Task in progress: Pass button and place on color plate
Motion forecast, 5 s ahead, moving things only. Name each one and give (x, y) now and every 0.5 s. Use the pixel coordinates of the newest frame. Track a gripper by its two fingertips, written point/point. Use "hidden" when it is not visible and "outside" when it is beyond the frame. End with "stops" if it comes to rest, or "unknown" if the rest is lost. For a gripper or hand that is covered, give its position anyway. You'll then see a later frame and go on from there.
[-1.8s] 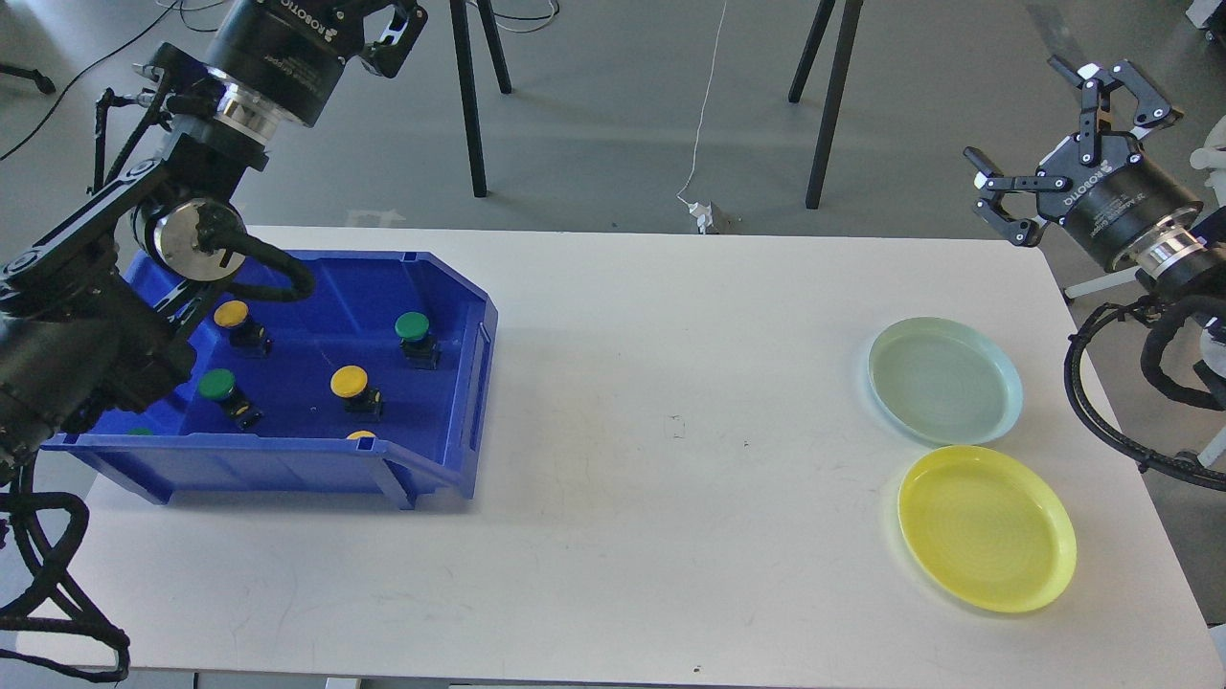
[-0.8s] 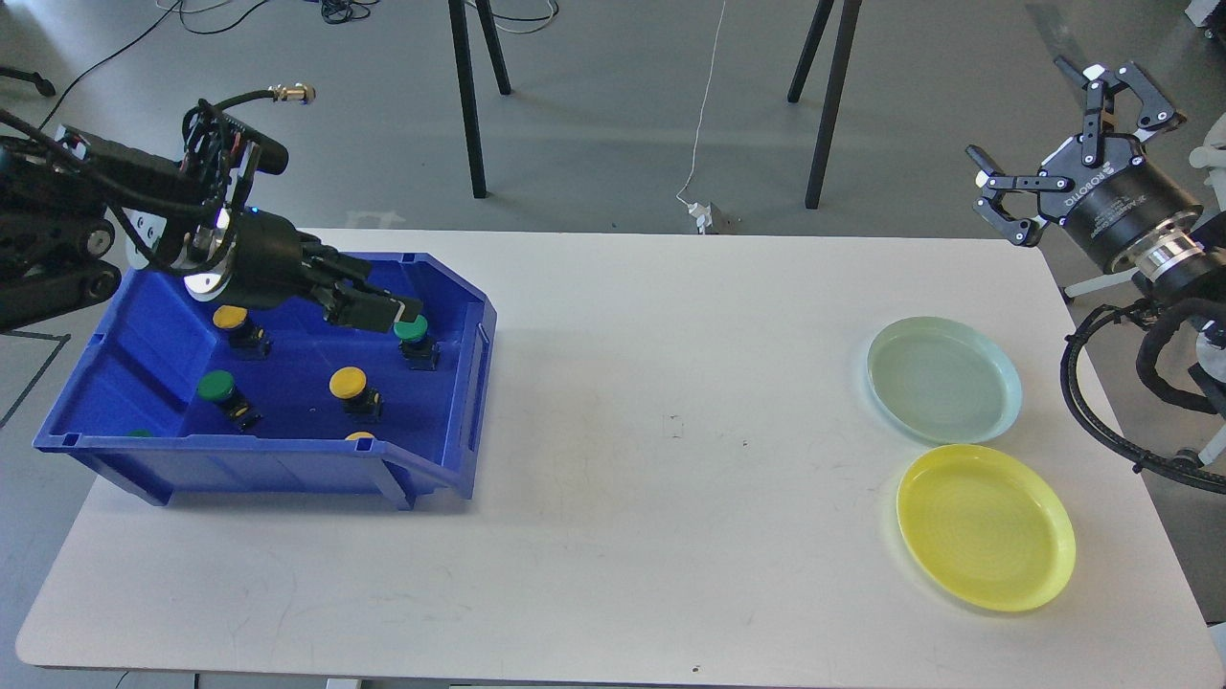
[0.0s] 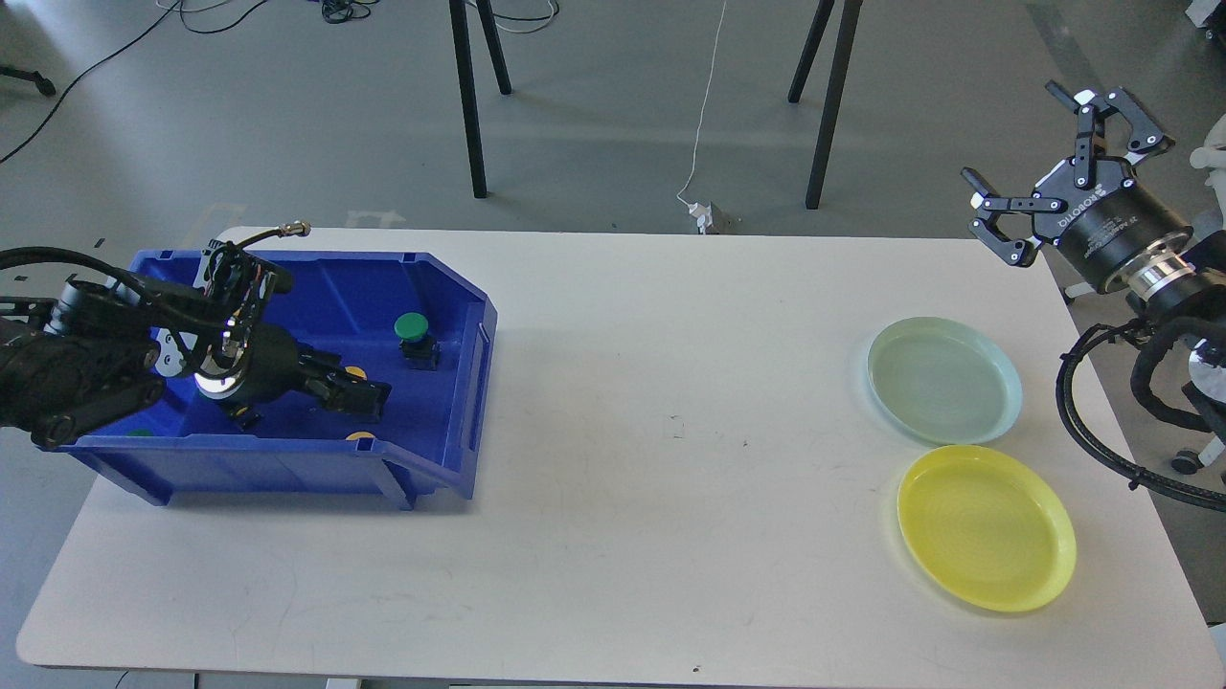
yellow push button: (358, 392) (355, 395) (340, 407) (337, 411) (339, 410) (341, 410) (339, 410) (339, 411) (339, 411) (332, 410) (335, 398)
robot's left gripper: (374, 392)/(325, 366) (370, 383)/(334, 365) (362, 380)/(348, 372) (365, 376)/(342, 364) (362, 394)/(313, 369) (347, 413)/(297, 390) (345, 404)/(315, 390) (347, 404)/(314, 387) (351, 412)/(310, 391) (334, 411)/(310, 397) (338, 392)/(319, 381)
robot's right gripper: (1049, 83)/(969, 163) (1048, 97)/(969, 175) (1051, 104)/(972, 181) (1053, 111)/(974, 187) (1053, 113)/(974, 188) (1052, 122)/(974, 197) (1050, 132)/(973, 206) (1054, 132)/(977, 205) (1054, 134)/(977, 207) (1056, 140)/(979, 212) (1062, 141)/(984, 213)

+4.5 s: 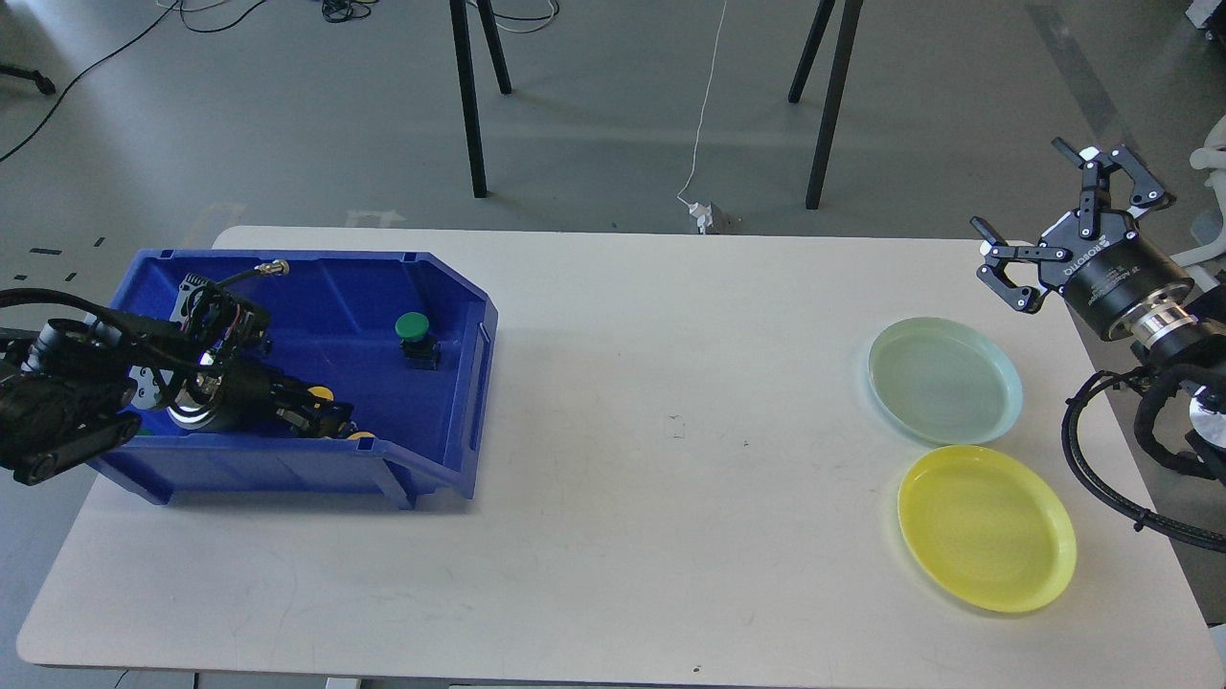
yellow push button: (331, 410) (335, 397) (461, 216) (619, 228) (704, 233) (701, 231) (699, 229) (698, 228) (697, 228) (714, 237) (857, 270)
robot's left gripper: (334, 411)/(311, 397) (341, 386)/(322, 375) (428, 198)/(412, 200) (693, 197)/(682, 217) (692, 205)/(683, 229) (692, 206)/(683, 230) (688, 203)/(679, 228) (688, 203)/(679, 229) (686, 201)/(677, 227) (691, 196)/(677, 237) (691, 184)/(672, 246)
robot's right gripper: (1056, 140)/(979, 212) (1063, 141)/(984, 212) (1071, 145)/(992, 217) (1076, 137)/(1004, 220) (872, 215)/(817, 288) (808, 196)/(746, 271) (764, 197)/(714, 263) (739, 188)/(700, 242) (730, 199)/(705, 233) (708, 224)/(706, 227) (744, 221)/(742, 223)

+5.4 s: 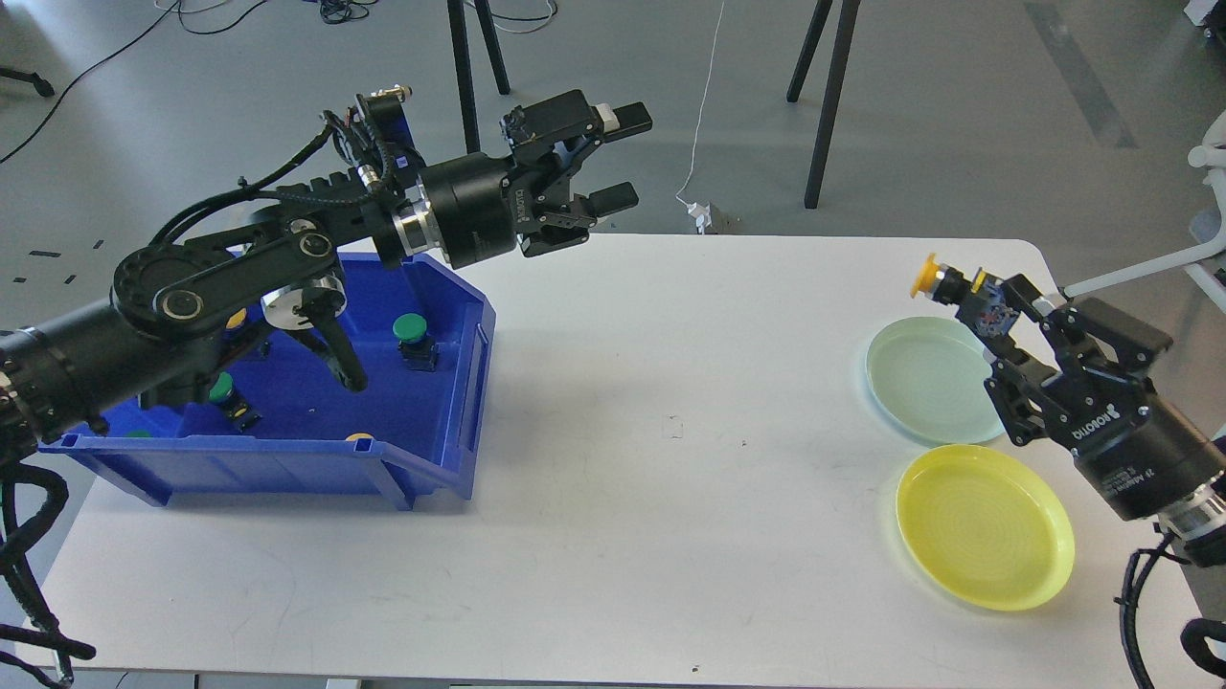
yellow push button: (965, 295) (1072, 493) (1067, 503) (1009, 530) (966, 548) stops
green push button: (228, 398) (228, 398) (228, 398) (228, 398) (229, 398) (230, 398) (230, 398) (230, 398) (271, 357) (342, 286) (414, 215)
robot's left gripper: (646, 133)/(634, 205) (466, 229)/(422, 241) (291, 320)/(228, 295) (241, 369)/(173, 344) (238, 374)/(169, 350) (236, 389)/(167, 366) (240, 398)/(172, 377) (243, 395)/(195, 380) (231, 394)/(206, 386) (242, 381)/(232, 377) (389, 198)/(382, 200)
robot's right gripper: (979, 280)/(976, 281) (1102, 494)/(1102, 496) (1074, 505)/(1077, 523) (1091, 445)/(1093, 495) (1096, 367)/(1088, 415) (1094, 368)/(1087, 416) (1090, 375)/(1083, 423) (1090, 378)/(1083, 427) (1088, 381)/(1082, 429) (1091, 381)/(1085, 430) (1073, 305)/(1053, 355)

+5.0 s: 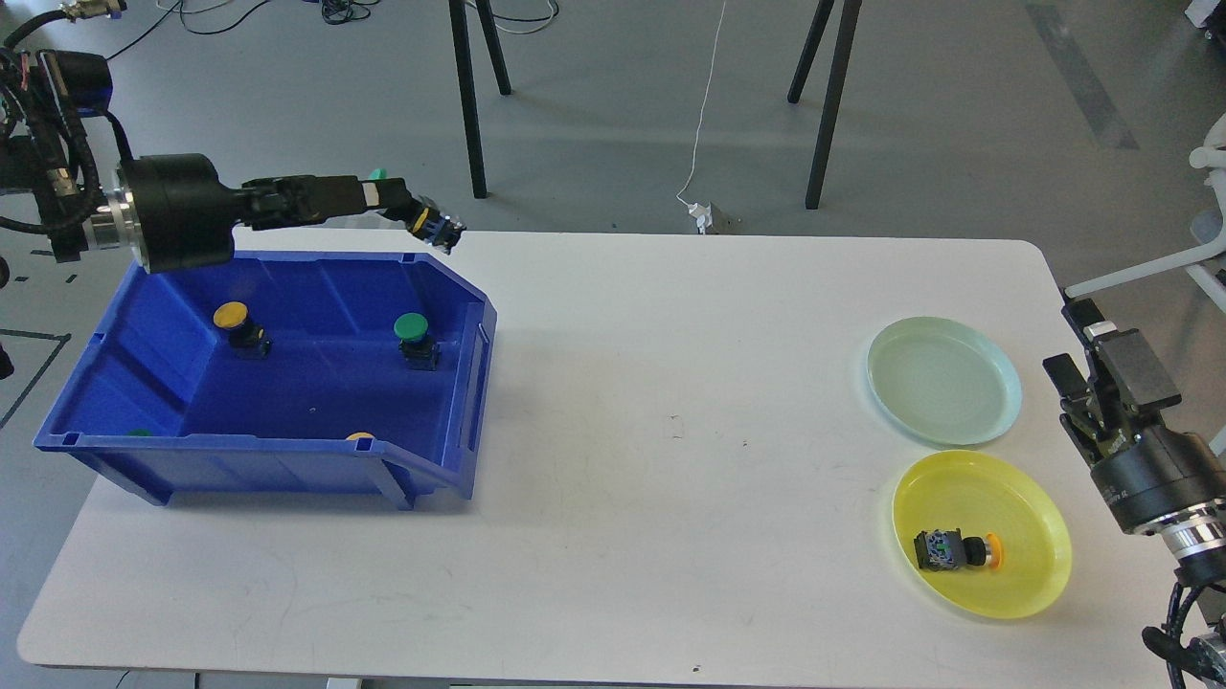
green push button: (416, 212) (548, 191) (589, 197) (623, 201) (620, 205) (616, 209) (619, 211) (785, 250) (960, 341) (942, 374) (927, 395)
robot's left gripper: (397, 194)/(390, 196) (587, 196)/(583, 204) (594, 191)/(590, 200) (597, 193)/(593, 203) (596, 193)/(592, 202) (595, 191)/(590, 202) (586, 170)/(573, 209) (581, 163)/(569, 206) (588, 164)/(575, 208) (580, 172)/(568, 217) (482, 44)/(507, 122)
robot's right gripper: (1069, 299)/(1048, 349) (904, 151)/(850, 229) (766, 164)/(697, 247) (671, 180)/(617, 269) (636, 188)/(609, 234) (619, 202)/(614, 210) (619, 209)/(616, 213) (817, 192)/(815, 194) (967, 340)/(967, 343) (967, 332)/(984, 390) (987, 129)/(949, 207)

